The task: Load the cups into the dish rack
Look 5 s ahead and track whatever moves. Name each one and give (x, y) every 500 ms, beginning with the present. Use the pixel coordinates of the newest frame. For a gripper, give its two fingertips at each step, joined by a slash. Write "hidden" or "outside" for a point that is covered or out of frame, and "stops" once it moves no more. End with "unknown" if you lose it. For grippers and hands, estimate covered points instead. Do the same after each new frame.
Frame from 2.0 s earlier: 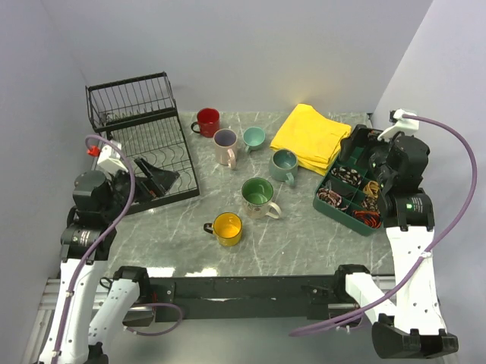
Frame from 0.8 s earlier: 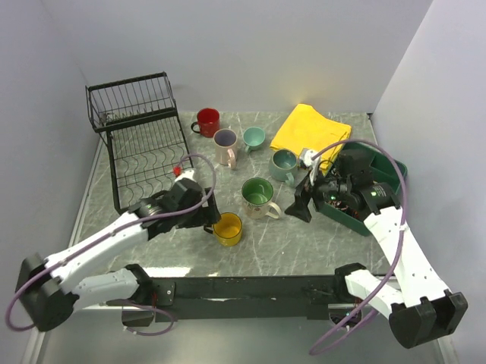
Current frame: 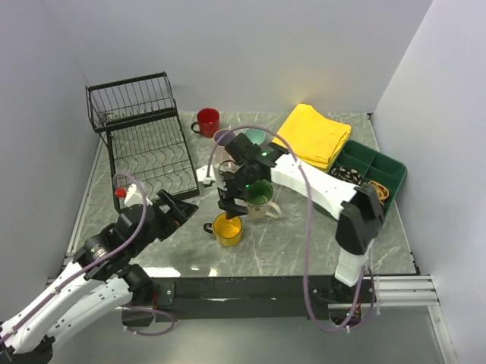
yellow mug with black handle: (226, 229) (226, 229) (226, 229) (226, 230) (226, 181) (241, 151) (243, 166) (237, 177) (236, 182) stops
robot's left gripper: (179, 220)/(196, 206) (177, 223)/(190, 206) (170, 226)/(175, 207) (171, 228)/(173, 208) (184, 218)/(183, 198) (215, 199)/(214, 184) (231, 203)/(236, 191) (231, 203)/(235, 194) (231, 204)/(233, 198) (231, 206)/(234, 202) (231, 206)/(234, 202)
robot's right gripper: (227, 219)/(222, 196) (228, 225)/(224, 208) (226, 224)/(225, 217) (224, 221)/(223, 220) (217, 166)/(217, 164) (247, 141)/(248, 139) (247, 161)/(248, 160) (239, 174)/(240, 173) (238, 181)/(238, 180) (238, 185)/(239, 185) (236, 187)/(237, 187)

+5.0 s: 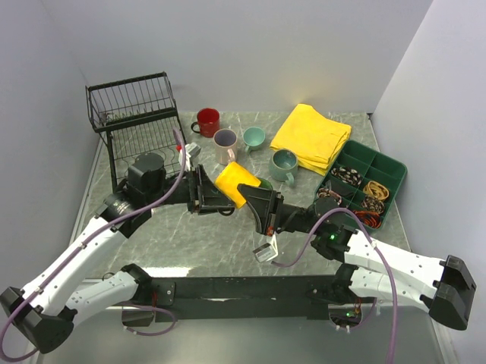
yellow mug with black handle: (237, 185) (237, 185) (211, 172) (176, 158) (138, 146) (128, 150) (125, 152) (123, 146) (122, 140) (120, 142) (119, 147)
robot's left gripper: (231, 206)/(234, 203) (233, 206)/(234, 206) (217, 195)/(218, 194) (181, 181)/(183, 179) (142, 161)/(145, 159) (131, 163)/(134, 161) (133, 170)/(135, 169) (131, 164)/(133, 163) (126, 160)/(132, 156) (124, 169)/(136, 162) (123, 172)/(138, 165)
robot's right gripper: (236, 187)/(236, 187) (236, 187)/(237, 187) (240, 191)/(245, 189) (260, 175)/(265, 150) (274, 178)/(285, 147) (277, 186)/(291, 160) (280, 188)/(296, 164) stops

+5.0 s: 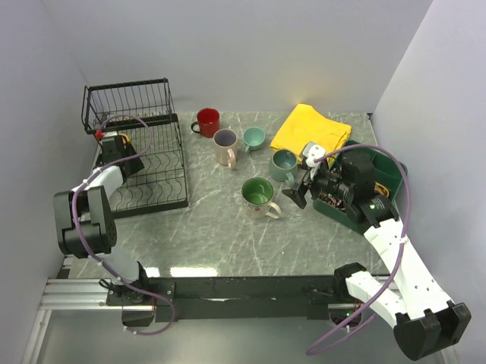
robot's left gripper: (123, 172)/(138, 165) (119, 173)/(139, 164) (118, 175)/(140, 166) (119, 177)/(140, 168) (120, 179)/(140, 169) (113, 169)/(113, 169) (122, 174)/(122, 174) (121, 166)/(121, 165) (126, 157)/(127, 152) (125, 158)/(126, 148) (113, 156)/(118, 144)

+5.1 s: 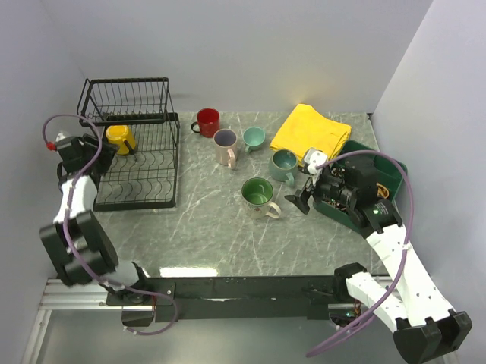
floral mug with green interior: (259, 199) (259, 199) (259, 199) (259, 199) (259, 199) (258, 199) (256, 197) (258, 172) (269, 129) (272, 132) (275, 128)
robot's left gripper: (111, 160)/(118, 146) (124, 165)/(140, 152) (138, 176)/(155, 167) (149, 188)/(165, 180) (154, 190)/(169, 182) (158, 190)/(171, 182) (163, 192)/(174, 183) (170, 179)/(175, 169) (237, 170)/(238, 164) (265, 172)/(263, 165) (259, 169)/(254, 165)
robot's right gripper: (285, 196)/(299, 171) (283, 199)/(295, 177) (266, 188)/(276, 167) (258, 191)/(262, 172) (255, 195)/(254, 183) (253, 192)/(251, 186) (249, 191)/(249, 189) (258, 147)/(259, 144) (286, 109)/(288, 107) (289, 115)/(290, 114) (292, 110)/(294, 109)

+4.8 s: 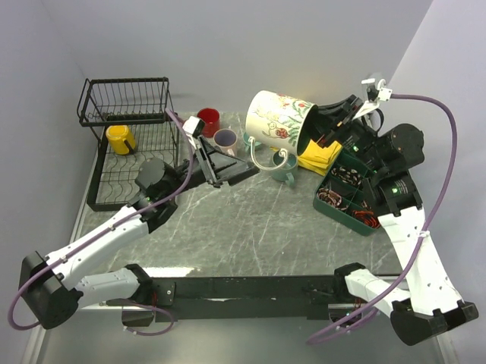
floral mug with green interior: (279, 124) (267, 136) (269, 133) (272, 128) (249, 130) (207, 135) (154, 149) (125, 158) (110, 164) (109, 160) (115, 154)
robot's left gripper: (258, 169)/(254, 164) (274, 164)/(269, 159) (278, 166)/(275, 161) (280, 162)/(279, 161) (262, 161)/(262, 160) (221, 156)/(221, 155) (170, 166)/(170, 164) (140, 175)/(141, 172) (126, 176)/(128, 173) (120, 174)/(122, 171) (122, 170)/(125, 168)
robot's right gripper: (295, 108)/(296, 107) (281, 118)/(283, 116) (283, 115)/(284, 113) (286, 115)/(288, 112) (274, 140)/(292, 112) (275, 157)/(292, 128) (282, 179)/(300, 153) (284, 184)/(302, 160) stops

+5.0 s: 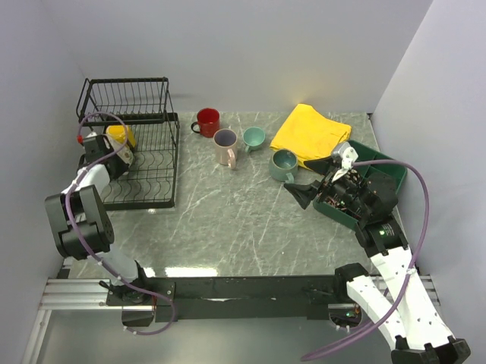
large teal mug: (283, 166) (283, 166) (283, 166) (283, 166) (283, 166) (283, 166) (283, 166) (283, 166) (282, 167) (278, 164) (282, 130)
robot's left gripper: (122, 170)/(125, 168) (121, 169)/(126, 166) (115, 171)/(127, 162) (96, 165)/(115, 149) (104, 166)/(125, 149) (140, 177)/(156, 165) (161, 193)/(173, 182) (173, 197)/(182, 188) (174, 198)/(183, 188) (192, 192)/(196, 181) (245, 175)/(243, 168)
robot's right gripper: (285, 182)/(303, 162) (285, 181)/(304, 161) (286, 180)/(305, 160) (286, 181)/(304, 161) (287, 171)/(304, 152) (286, 152)/(306, 144) (285, 156)/(298, 150) (284, 156)/(293, 147) (287, 159)/(288, 157) (283, 156)/(283, 156) (294, 119)/(295, 118)

